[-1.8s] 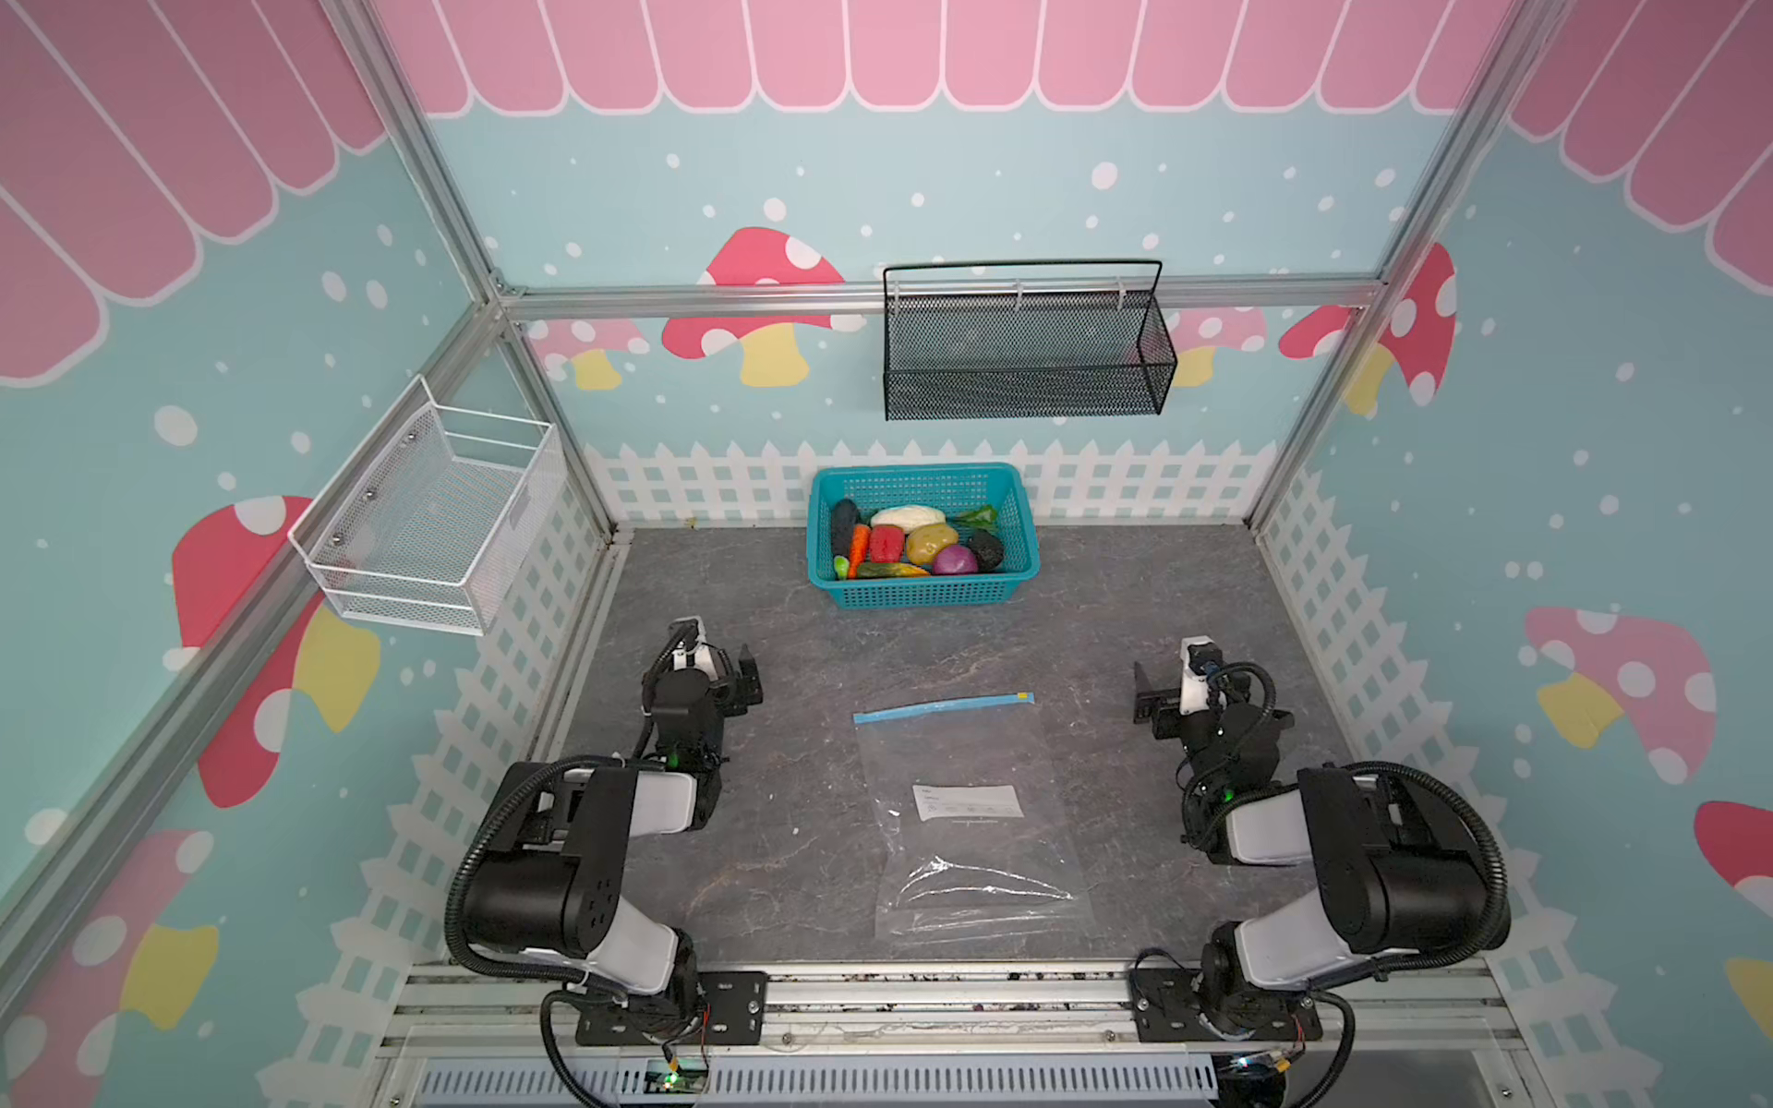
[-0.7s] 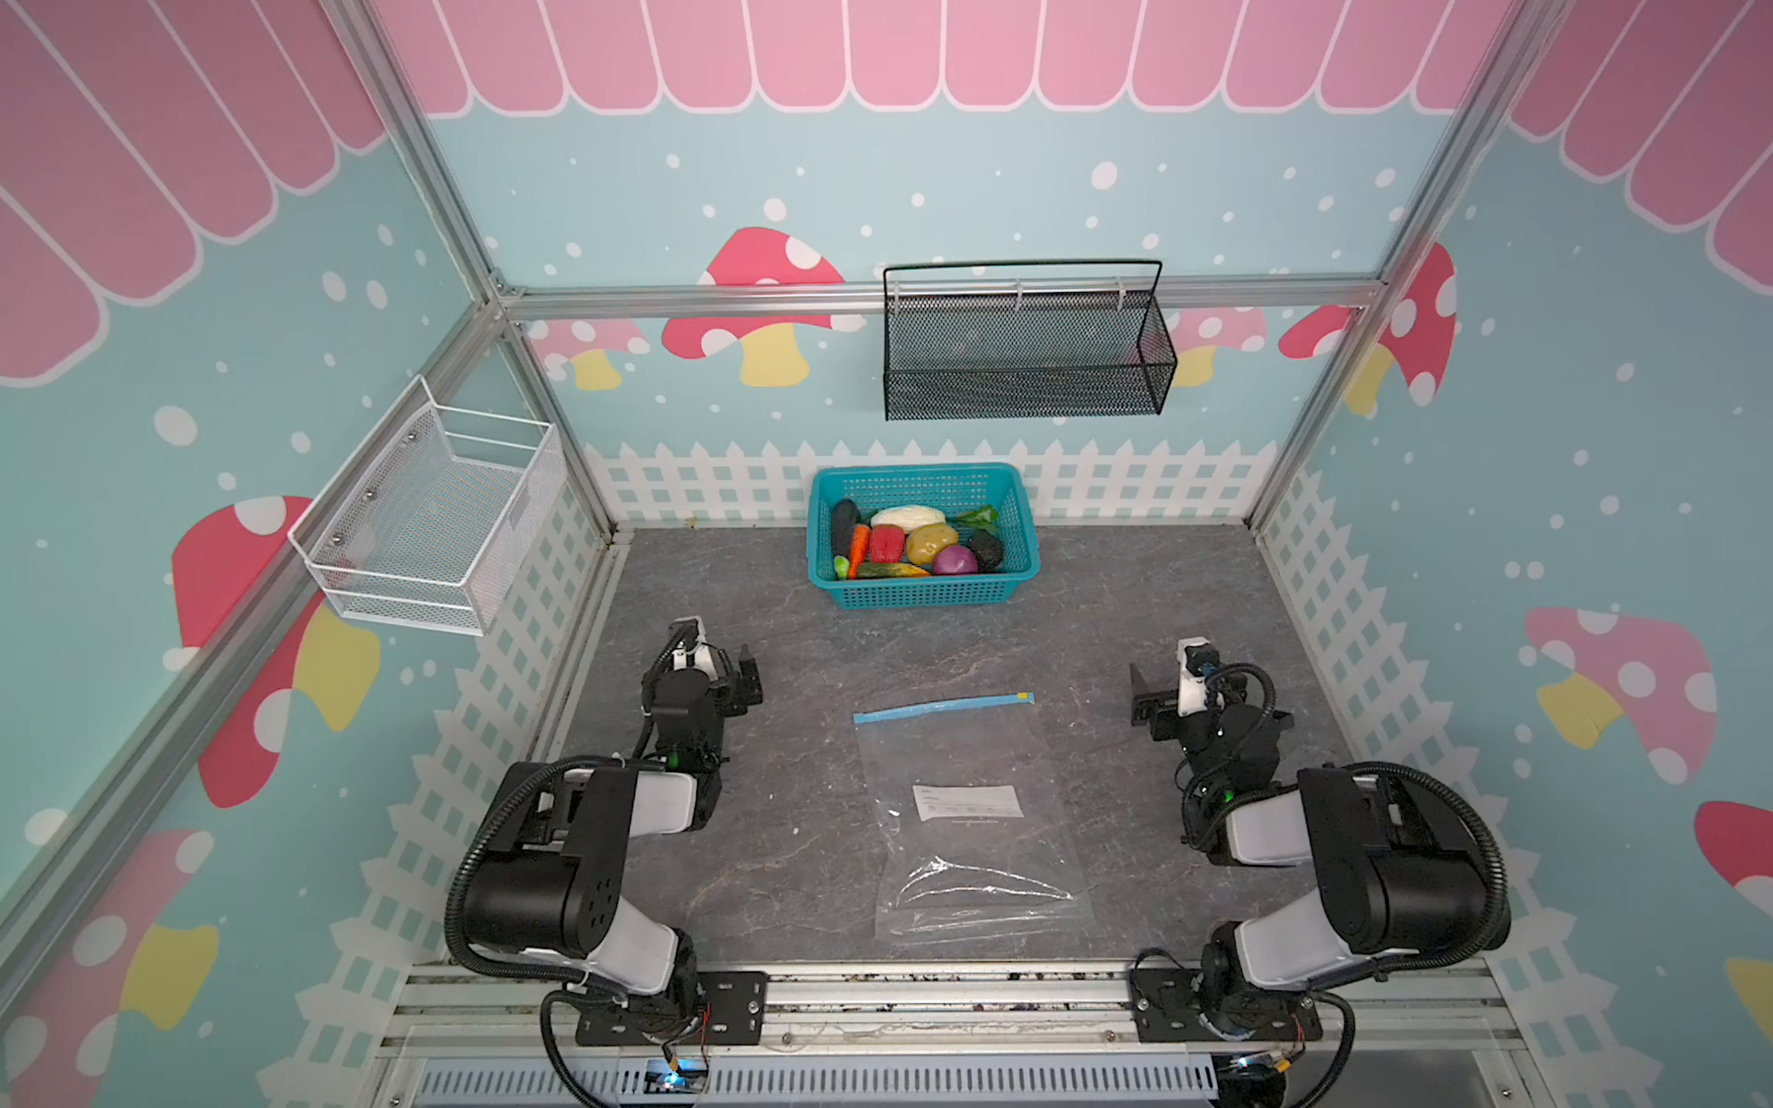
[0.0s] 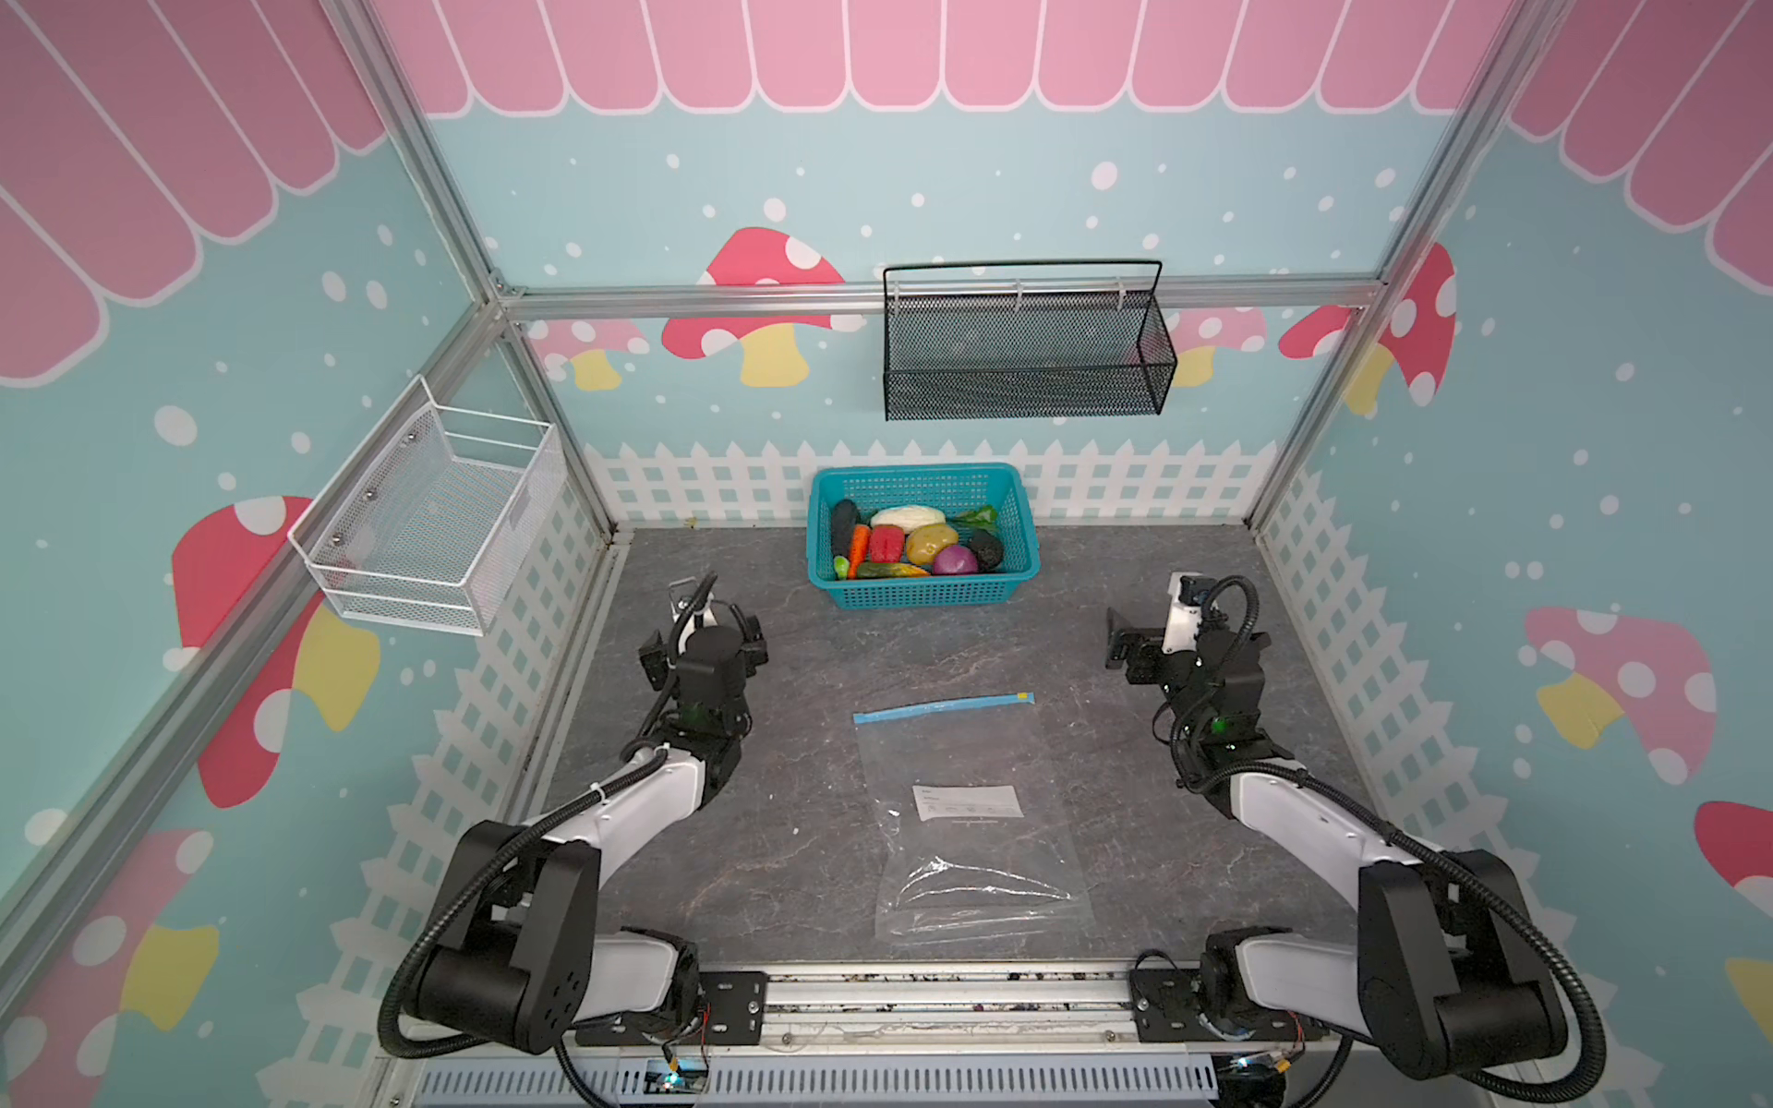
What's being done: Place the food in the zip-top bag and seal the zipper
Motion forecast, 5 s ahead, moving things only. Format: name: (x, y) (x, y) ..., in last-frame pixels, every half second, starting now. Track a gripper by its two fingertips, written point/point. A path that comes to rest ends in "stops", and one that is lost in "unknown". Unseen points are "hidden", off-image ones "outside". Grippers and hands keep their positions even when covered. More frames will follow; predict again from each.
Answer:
clear zip-top bag with blue zipper: (970, 814) (970, 814) (970, 814) (970, 814) (963, 799) (930, 788) (915, 787) stops
robot's left gripper: (664, 631)/(734, 611) (722, 701)/(786, 675) (833, 775)/(889, 762) (865, 782)/(916, 769) (899, 749)/(946, 736) (876, 722)/(921, 705) (846, 700)/(890, 678) (810, 725)/(858, 702) (786, 610)/(835, 581) (809, 554)/(841, 528) (838, 554)/(869, 530)
robot's right gripper: (1109, 612)/(1176, 613) (1041, 735)/(1094, 742) (1038, 788)/(1090, 795) (1029, 818)/(1077, 823) (1010, 821)/(1053, 822) (974, 837)/(1010, 828) (959, 852)/(990, 832) (977, 747)/(1016, 736) (1018, 637)/(1064, 642) (1029, 550)/(1063, 567) (1017, 559)/(1038, 572)

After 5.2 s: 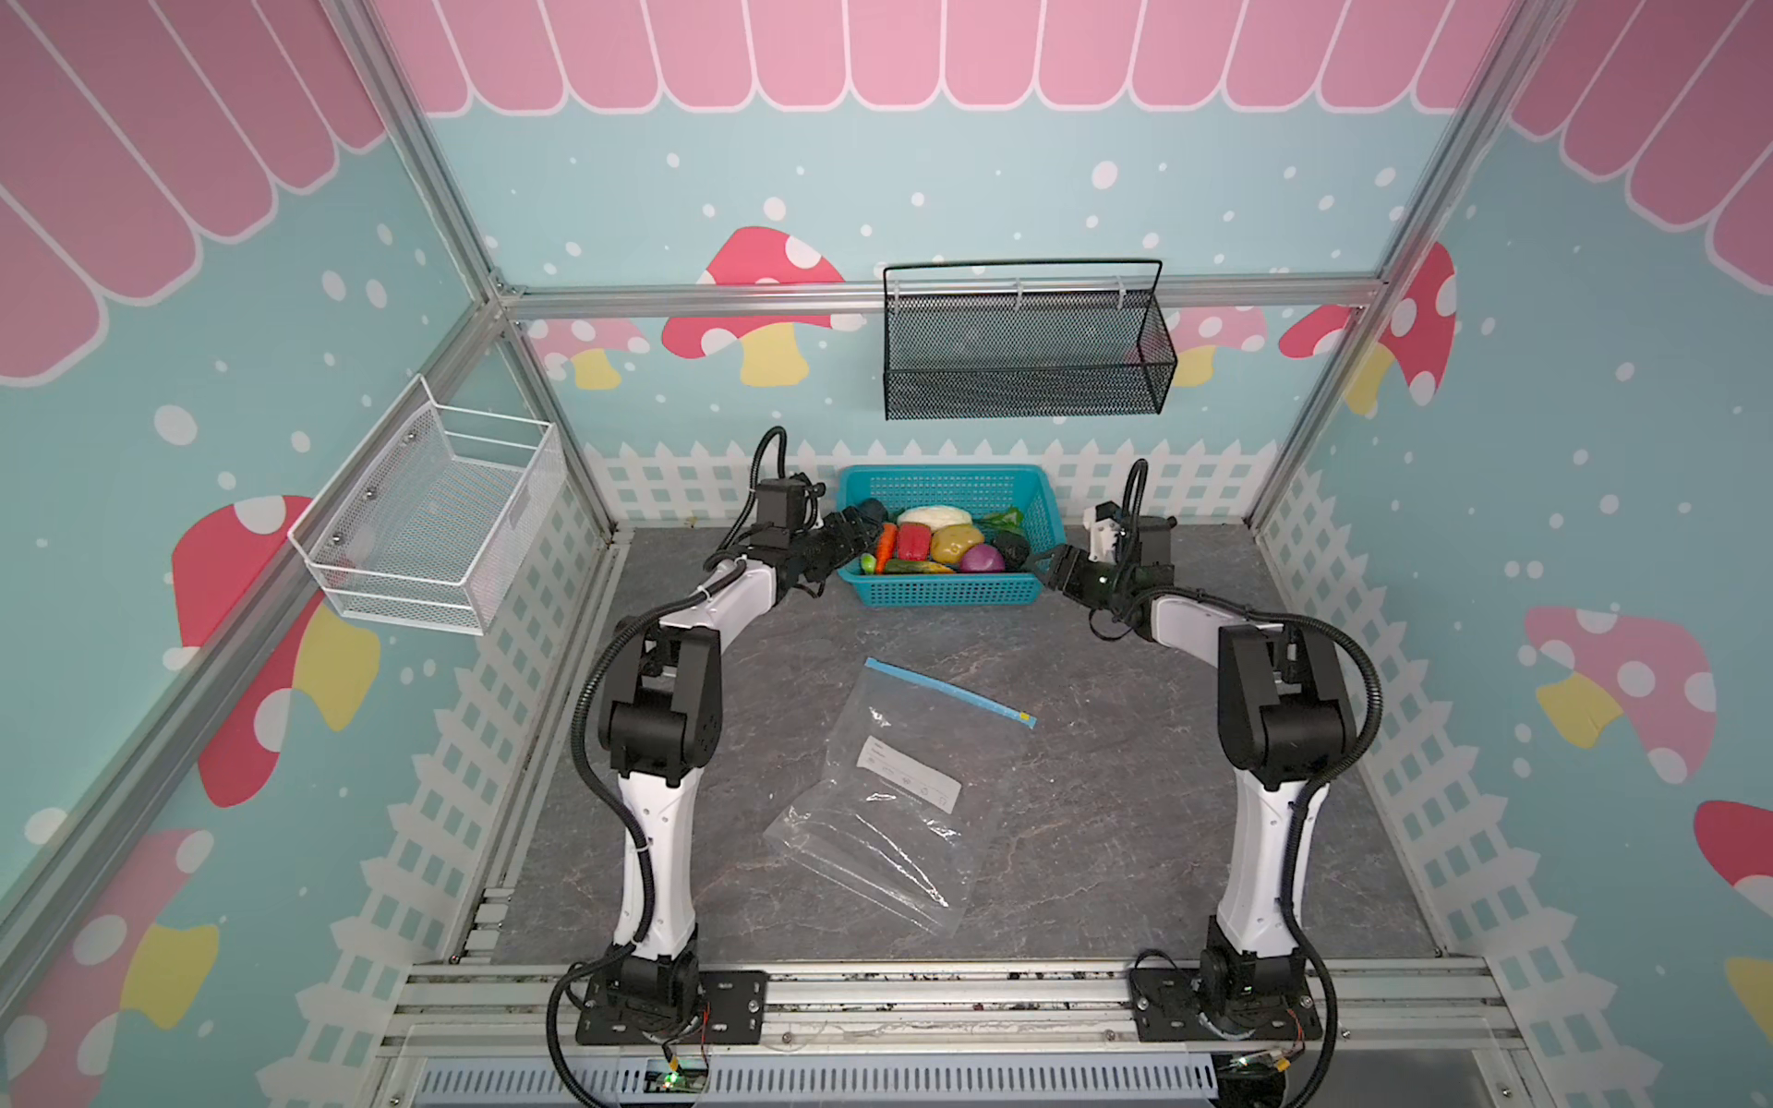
teal plastic basket of vegetables: (947, 535) (1000, 548) stops
red bell pepper: (911, 543) (961, 554) stops
robot's left gripper: (851, 550)/(882, 527) (901, 566)/(935, 547) (857, 577)/(898, 554) (831, 598)/(881, 577) (884, 712)/(939, 704) (855, 809)/(909, 795) (816, 808)/(866, 784) (808, 776)/(855, 748) (801, 755)/(848, 728) (812, 745)/(862, 722) (864, 734)/(915, 719)
robot's right gripper: (1027, 560)/(1050, 573) (1073, 576)/(1101, 590) (1080, 577)/(1116, 595) (1064, 660)/(1102, 673) (1005, 698)/(1040, 697) (992, 711)/(1024, 707) (990, 722)/(1019, 717) (995, 748)/(1023, 743) (1001, 722)/(1031, 716) (995, 716)/(1024, 711) (994, 741)/(1018, 737)

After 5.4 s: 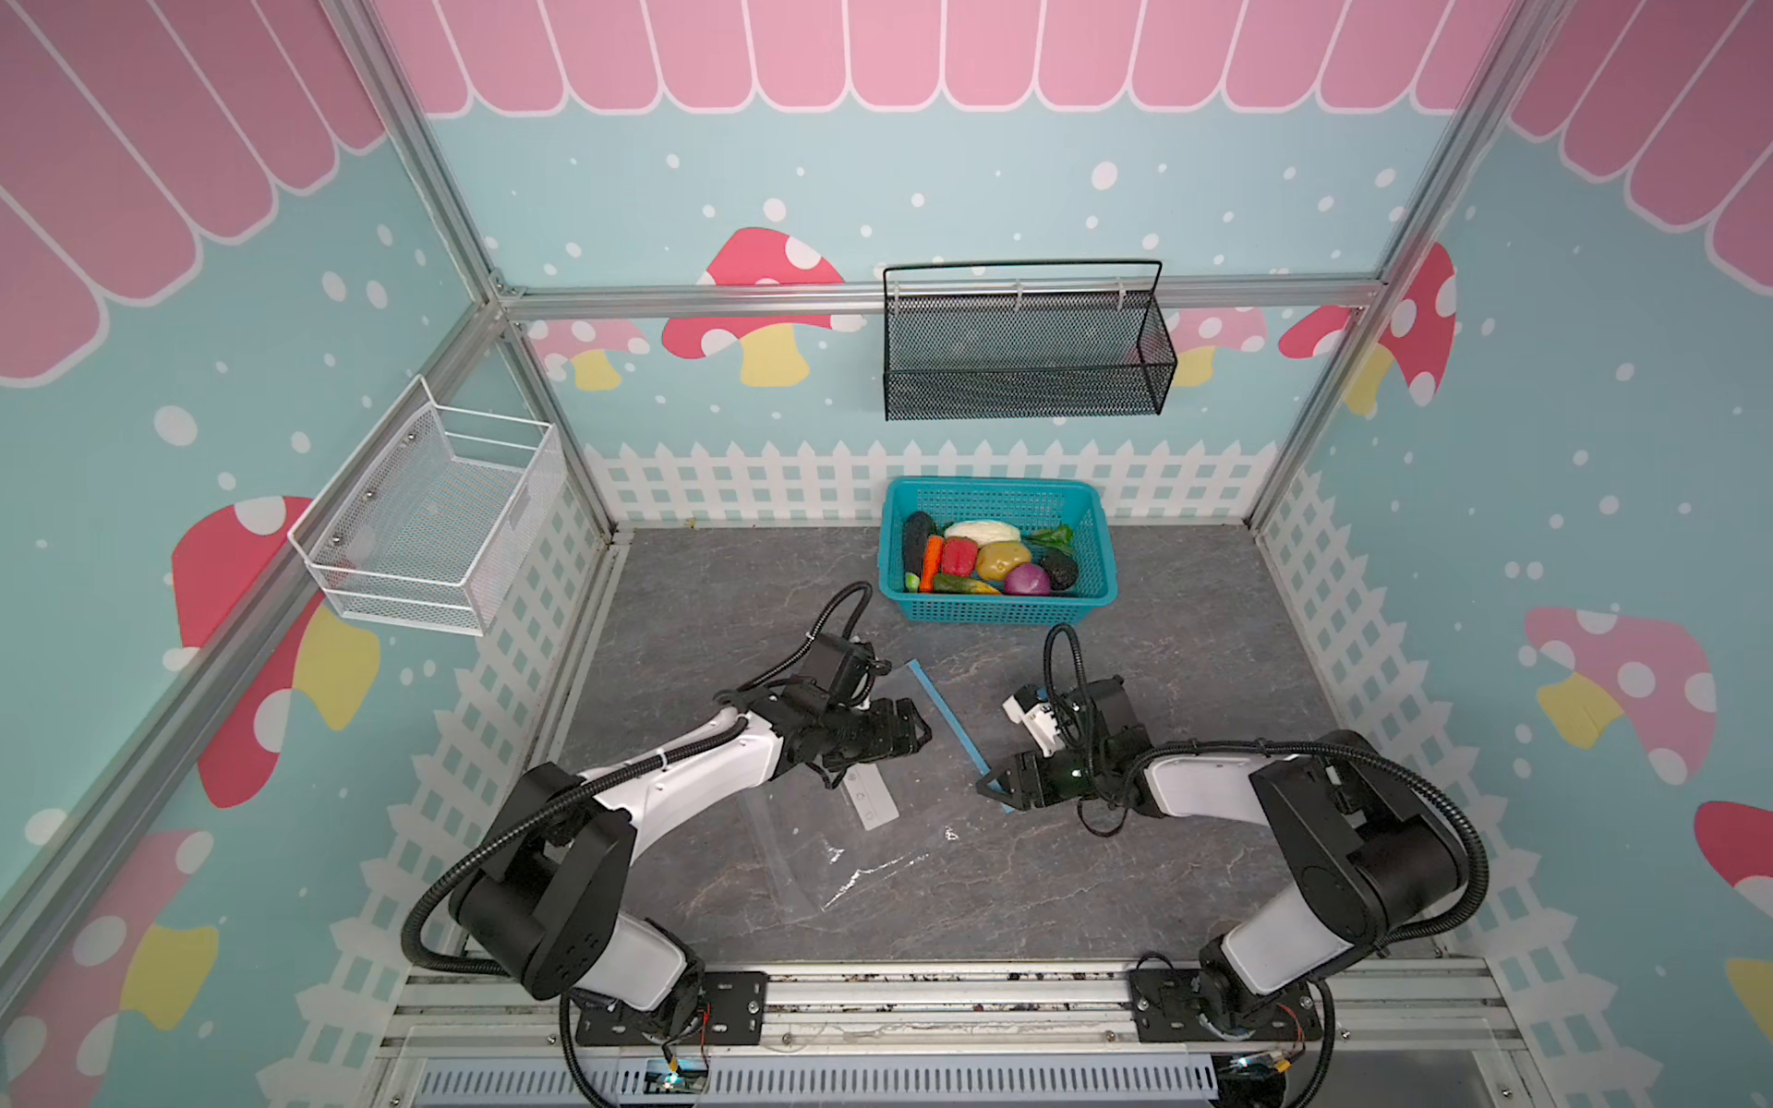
clear zip-top bag with blue zipper: (862, 792) (856, 795) (856, 795) (856, 795) (855, 795) (842, 795) (826, 795) (814, 798) (803, 802) (798, 801) (798, 786)
robot's right gripper: (978, 787)/(998, 783) (969, 751)/(985, 749) (959, 742)/(974, 741) (956, 749)/(965, 748) (956, 753)/(962, 752) (945, 757)/(947, 756) (925, 754)/(926, 753) (916, 753)/(917, 752) (906, 754)/(907, 753) (902, 755)/(903, 753) (899, 761)/(919, 744)

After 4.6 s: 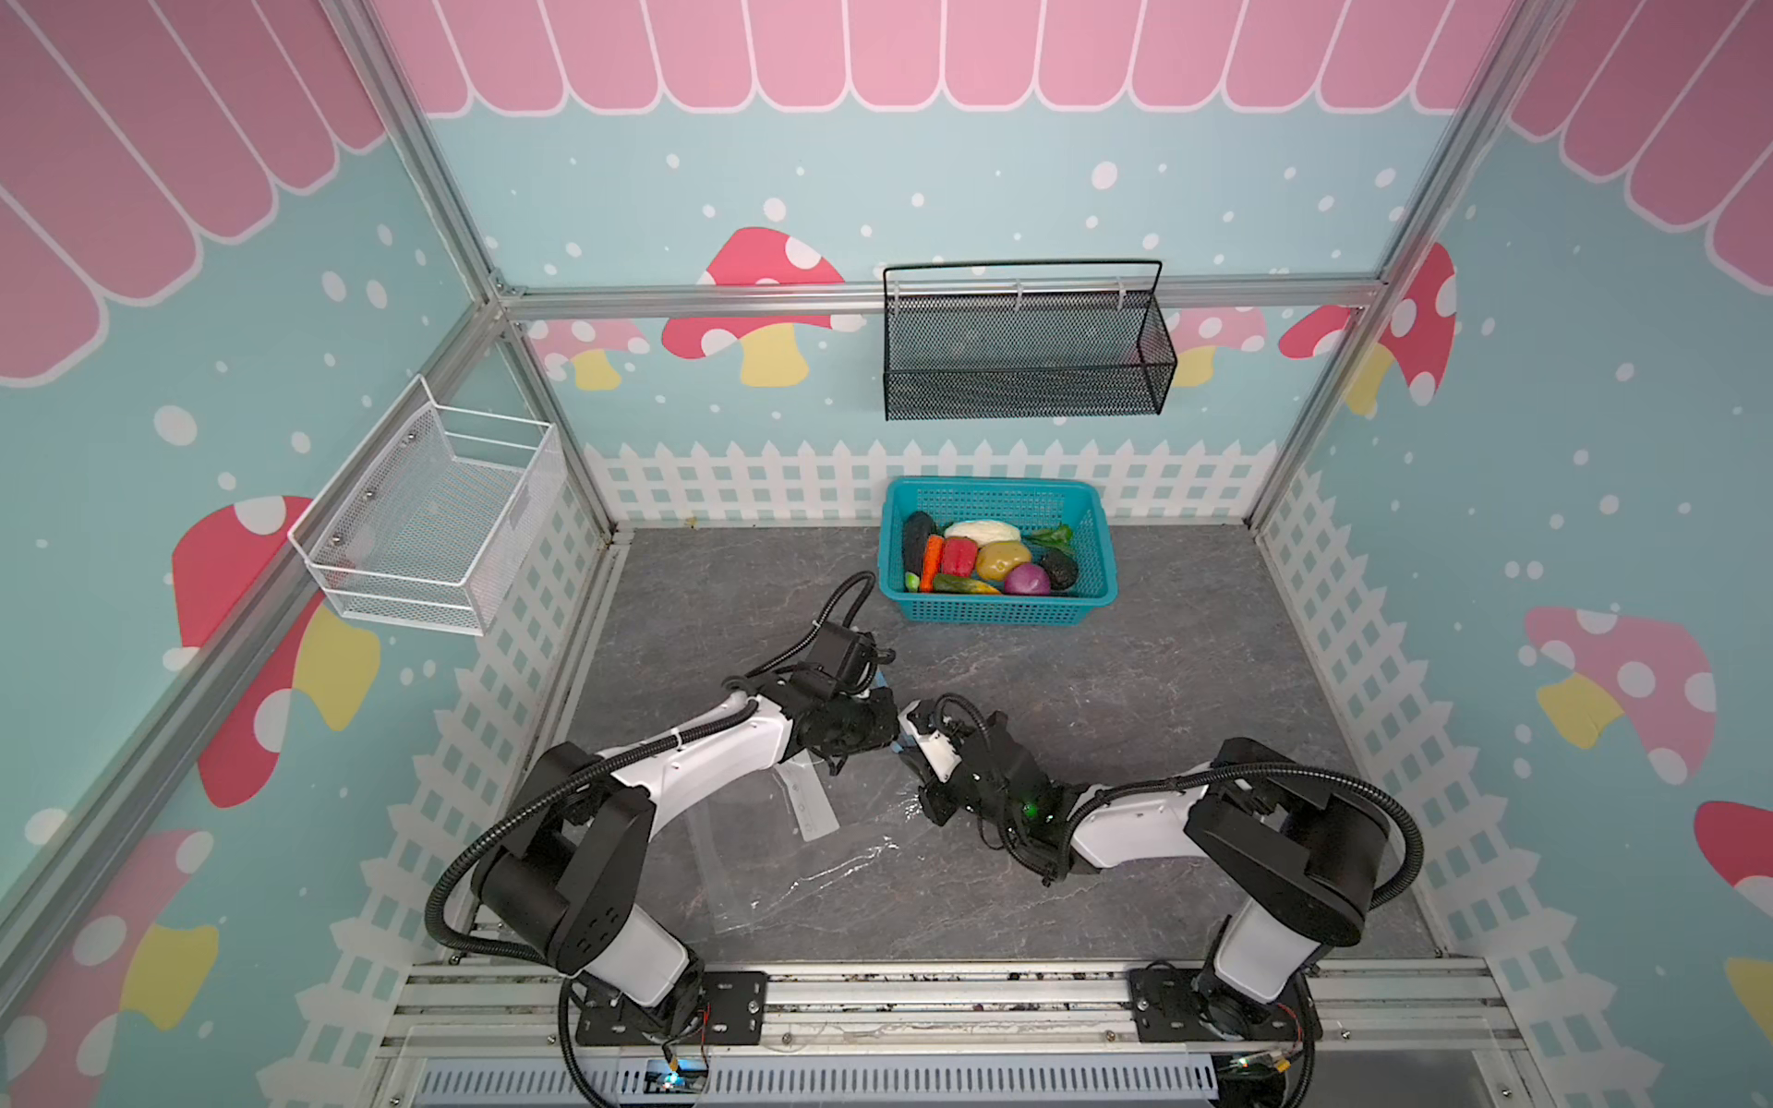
clear zip-top bag with blue zipper: (798, 801) (798, 782) (795, 779) (793, 778) (792, 766) stops
robot's left gripper: (894, 731)/(898, 730) (895, 731)/(895, 731) (889, 731)/(889, 731) (885, 731)/(885, 731) (875, 714)/(875, 714) (870, 706)/(870, 706) (862, 711)/(862, 711) (871, 716)/(871, 716) stops
robot's right gripper: (902, 754)/(903, 753) (903, 750)/(926, 733) (915, 715)/(942, 704) (897, 722)/(920, 717) (894, 726)/(916, 723) (888, 726)/(908, 724) (884, 724)/(906, 722) (937, 667)/(964, 664) (969, 550)/(997, 547) (982, 584)/(1008, 579) (992, 607)/(1019, 601)

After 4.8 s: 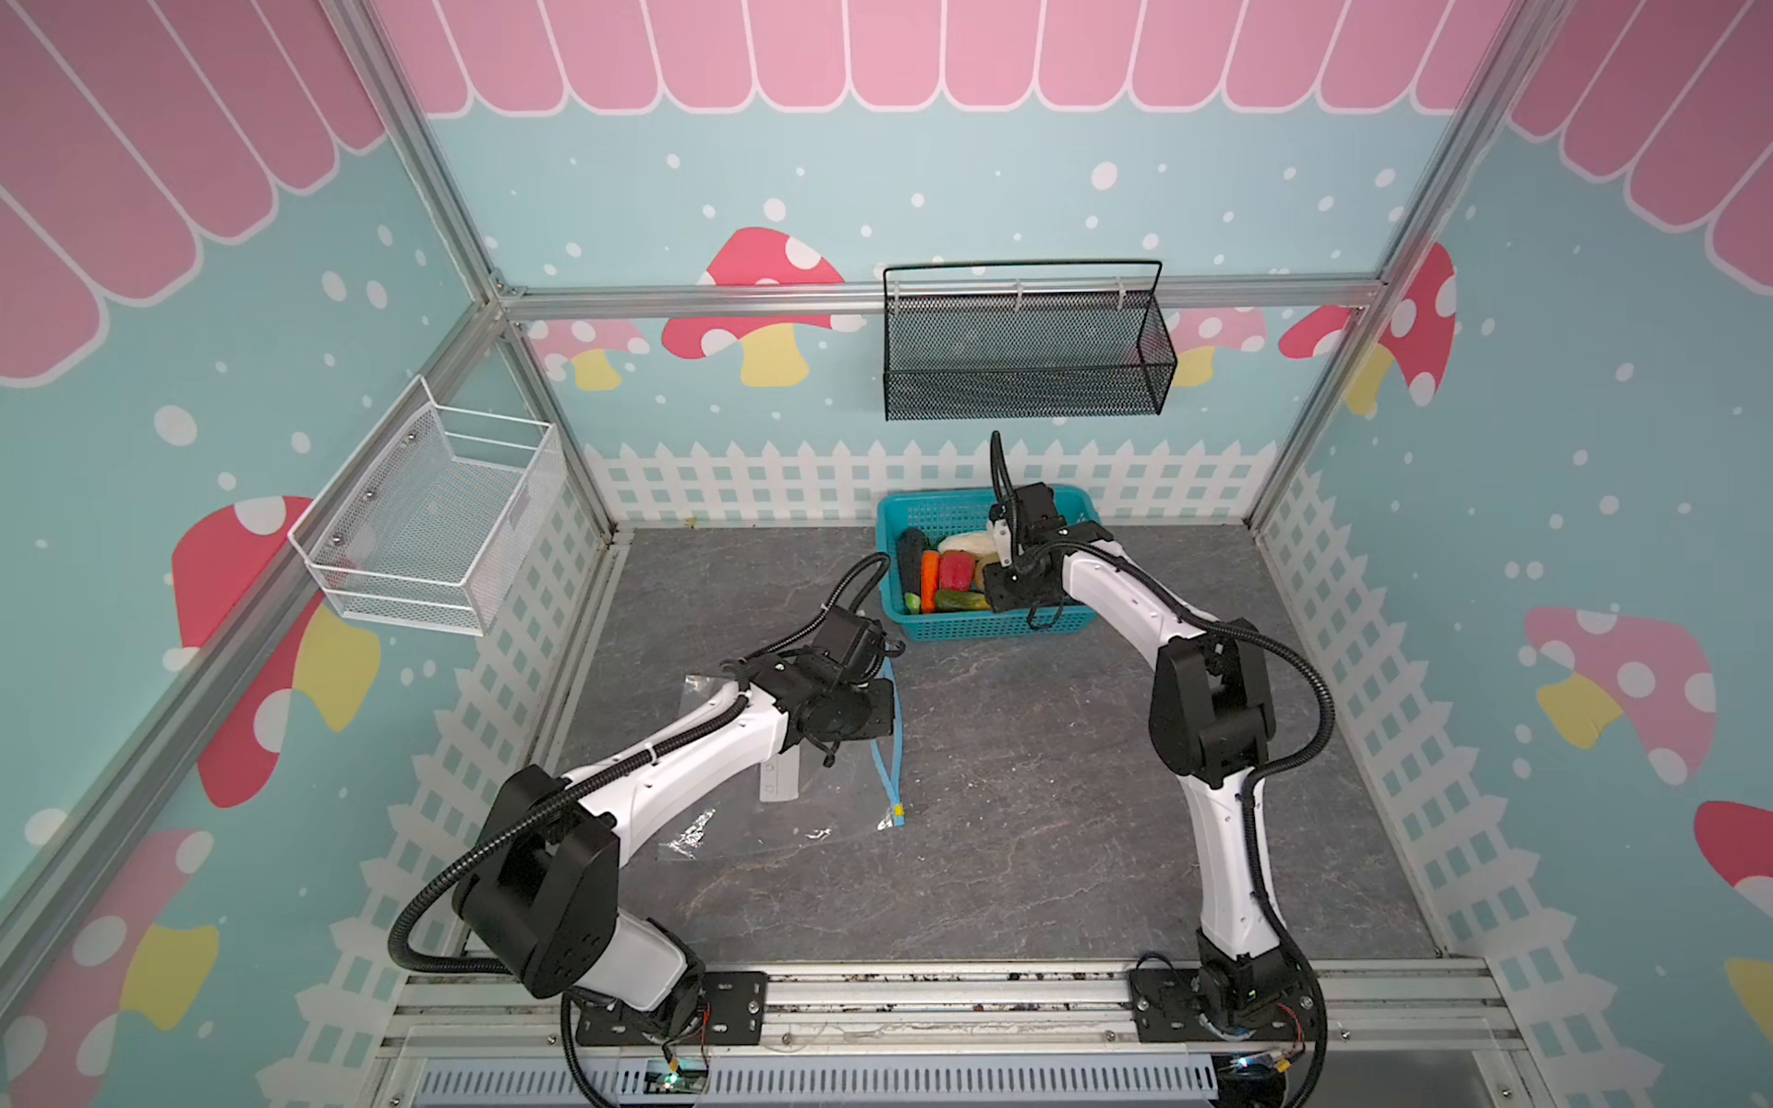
teal plastic basket of vegetables: (992, 562) (990, 568) (992, 584) (998, 605) (1002, 612) (1007, 615) (1018, 622) stops
red bell pepper: (956, 571) (956, 578) (957, 596) (961, 619) (965, 626) (970, 628) stops
robot's right gripper: (988, 597)/(1014, 592) (993, 591)/(1020, 586) (1005, 623)/(1031, 617) (1013, 654)/(1041, 648) (1079, 629)/(1109, 626) (1093, 651)/(1123, 648) (1092, 664)/(1122, 662) (1034, 624)/(1065, 624) (969, 615)/(1008, 616) (961, 616)/(1006, 617) (957, 625)/(997, 626)

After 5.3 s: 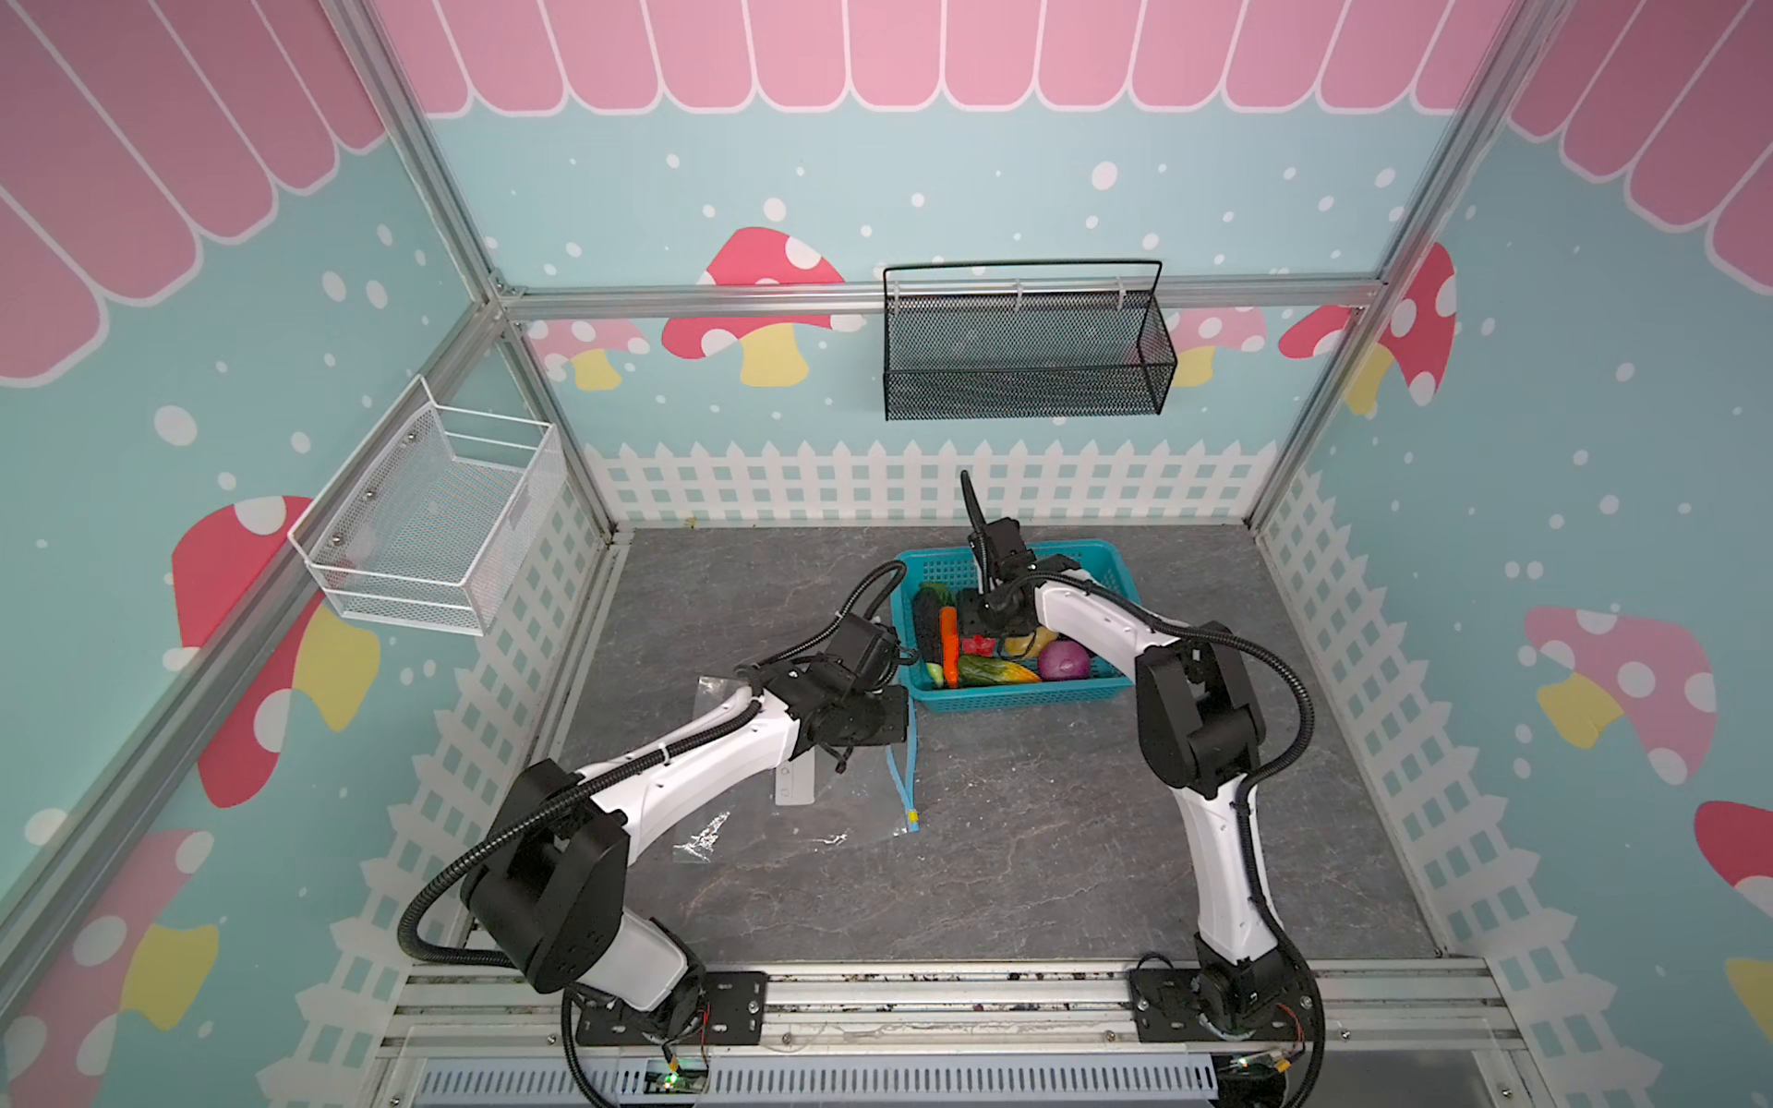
red bell pepper: (978, 637) (980, 631) (983, 618) (982, 644) (977, 706) (972, 719) (963, 706) (946, 716) (928, 714) (911, 723) (909, 729)
robot's right gripper: (959, 623)/(994, 623) (962, 621)/(995, 620) (967, 610)/(999, 609) (968, 628)/(995, 625) (959, 710)/(983, 703) (960, 716)/(987, 710) (951, 693)/(978, 688) (935, 703)/(956, 705) (919, 695)/(935, 702) (908, 707)/(924, 715) (905, 711)/(922, 719)

